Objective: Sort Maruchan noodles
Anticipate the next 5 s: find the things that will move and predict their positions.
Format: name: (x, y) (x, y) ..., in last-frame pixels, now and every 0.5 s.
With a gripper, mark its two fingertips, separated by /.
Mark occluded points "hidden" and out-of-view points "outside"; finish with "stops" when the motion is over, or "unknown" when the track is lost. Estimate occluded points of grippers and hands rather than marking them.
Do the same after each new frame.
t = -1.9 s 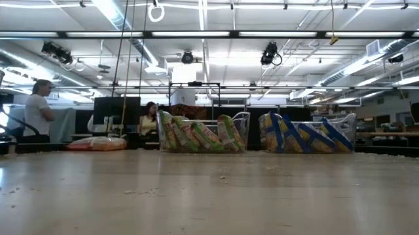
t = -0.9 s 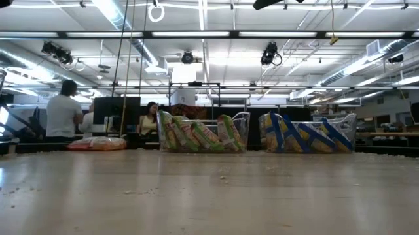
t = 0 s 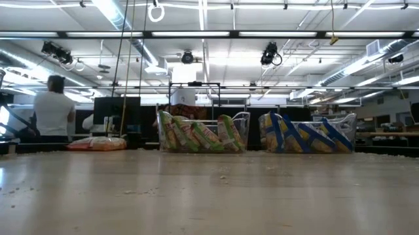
orange Maruchan noodle packet: hidden hidden hidden hidden hidden hidden hidden hidden (402, 154) (386, 155) (354, 158)
robot's right gripper: outside outside outside outside outside/(257, 3) (358, 19)/(338, 37) outside outside (373, 49)/(347, 65) outside (367, 105)/(344, 113)

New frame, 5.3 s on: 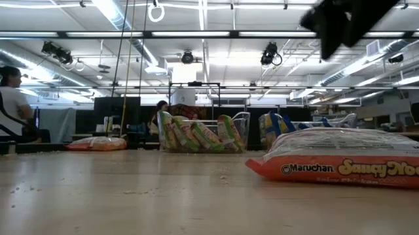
orange Maruchan noodle packet: (344, 159) (344, 159) (344, 159) (347, 158) (349, 158) (327, 128) (267, 51) hidden hidden hidden hidden
robot's left gripper: outside outside outside (314, 85)/(310, 89) (311, 130)/(315, 149) (303, 161)/(315, 187) (272, 100)/(273, 100) outside outside outside outside
robot's right gripper: (352, 55)/(330, 67) (364, 31)/(331, 49) outside outside/(412, 56) outside/(409, 48) outside/(411, 51) outside outside outside outside outside/(352, 28)

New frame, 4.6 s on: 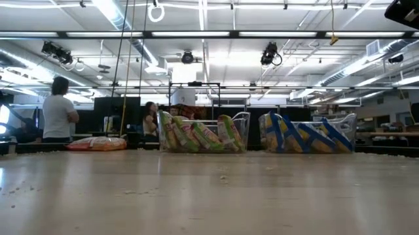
orange Maruchan noodle packet: (97, 144) (97, 144) (97, 144) (97, 144) (97, 144) (109, 134) (115, 142) (116, 145) (116, 144) (112, 131) (72, 68)
robot's left gripper: outside outside (85, 77)/(98, 78) (95, 120)/(107, 121) (92, 134)/(105, 133) (105, 152)/(119, 146) (118, 111)/(129, 108) (110, 122)/(102, 131) (104, 141)/(87, 149) (96, 141)/(95, 141) (77, 59)/(77, 59)
robot's right gripper: outside outside/(319, 23) (278, 48)/(270, 52) (292, 56)/(283, 62) (293, 52)/(287, 61) (306, 39)/(298, 55) (304, 43)/(296, 57) (293, 55)/(287, 63) (295, 55)/(288, 64) (298, 40)/(292, 51) (296, 35)/(292, 45)

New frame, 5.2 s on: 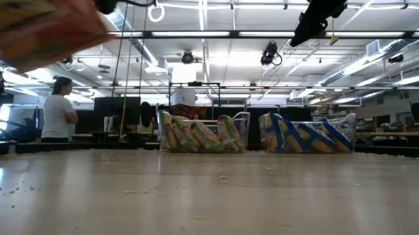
robot's left gripper: outside outside outside outside outside (105, 7)/(104, 4) outside outside outside (69, 12)/(63, 9) (69, 12)/(63, 9)
robot's right gripper: (296, 36)/(292, 46) (301, 27)/(295, 42) (322, 14)/(311, 35) (290, 10)/(277, 22) (244, 7)/(242, 10) (262, 17)/(262, 18) (252, 34)/(252, 35) (257, 31)/(257, 33) (292, 42)/(291, 43) (300, 62)/(300, 62) (324, 56)/(323, 57)

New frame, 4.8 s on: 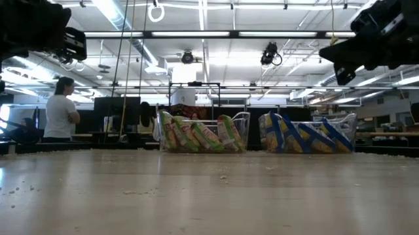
robot's right gripper: (315, 53)/(315, 53) (333, 49)/(333, 50) (334, 53)/(333, 54) stops

